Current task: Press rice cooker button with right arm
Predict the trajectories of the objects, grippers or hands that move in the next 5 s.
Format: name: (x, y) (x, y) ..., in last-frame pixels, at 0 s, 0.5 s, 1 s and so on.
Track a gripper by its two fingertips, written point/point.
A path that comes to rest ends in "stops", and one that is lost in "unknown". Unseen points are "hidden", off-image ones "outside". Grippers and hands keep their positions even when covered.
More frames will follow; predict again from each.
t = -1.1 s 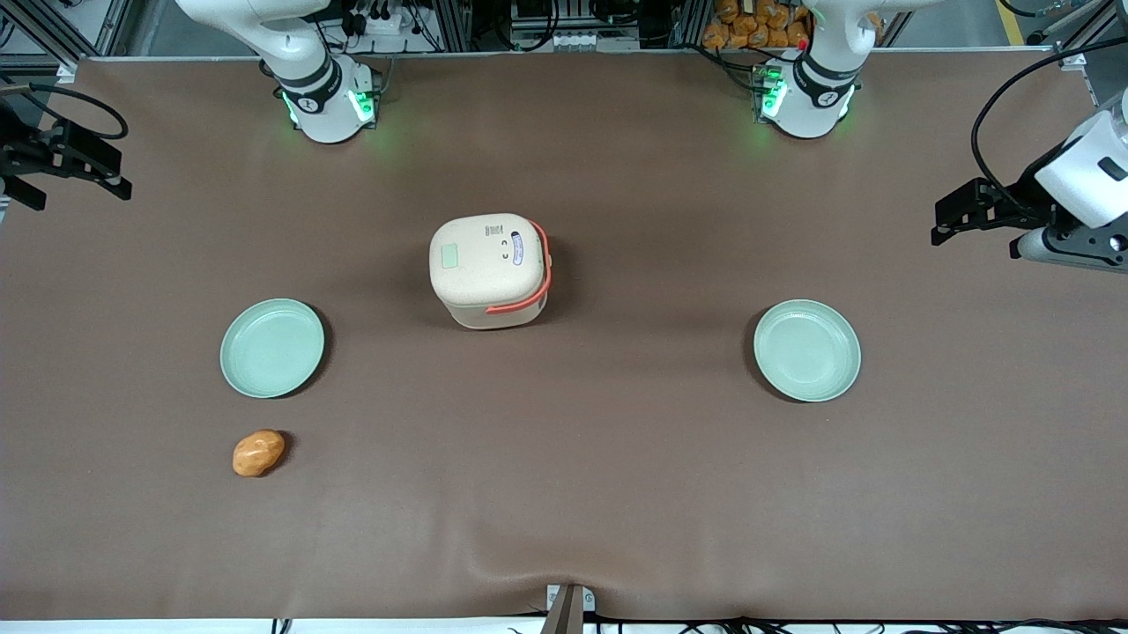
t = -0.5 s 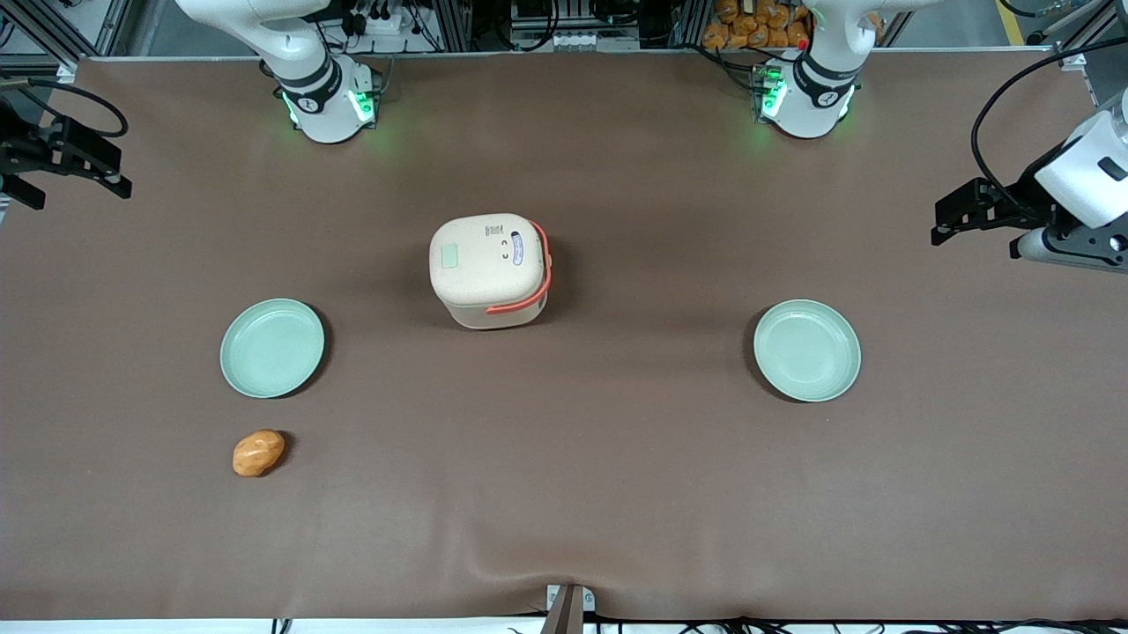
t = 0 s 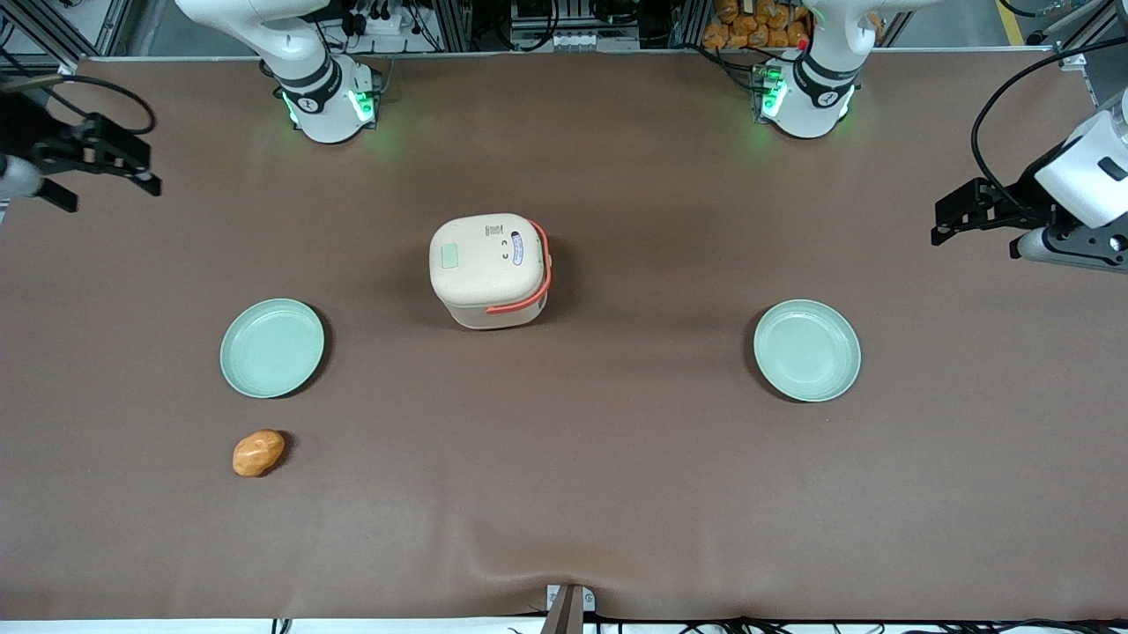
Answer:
gripper: (84, 205)/(162, 190) (205, 197)/(266, 185) (341, 201)/(345, 200) (403, 218)/(403, 217) (425, 229)/(425, 229) (434, 235)/(434, 235) (438, 244)/(439, 244) (440, 250)/(441, 249) (447, 250)/(447, 250) stops

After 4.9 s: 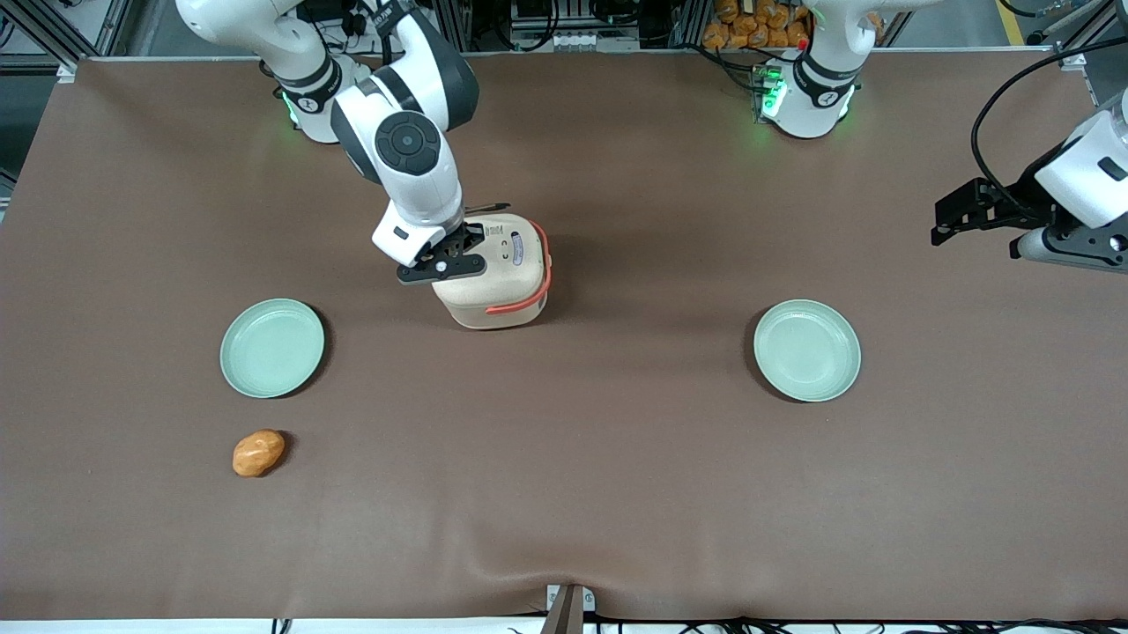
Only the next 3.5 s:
gripper: (449, 257)/(450, 257) (447, 257)/(448, 257) (377, 234)/(378, 234) (186, 253)/(233, 253) (111, 248)/(181, 249) (66, 251)/(139, 246) (43, 224)/(117, 220) (50, 210)/(124, 205)

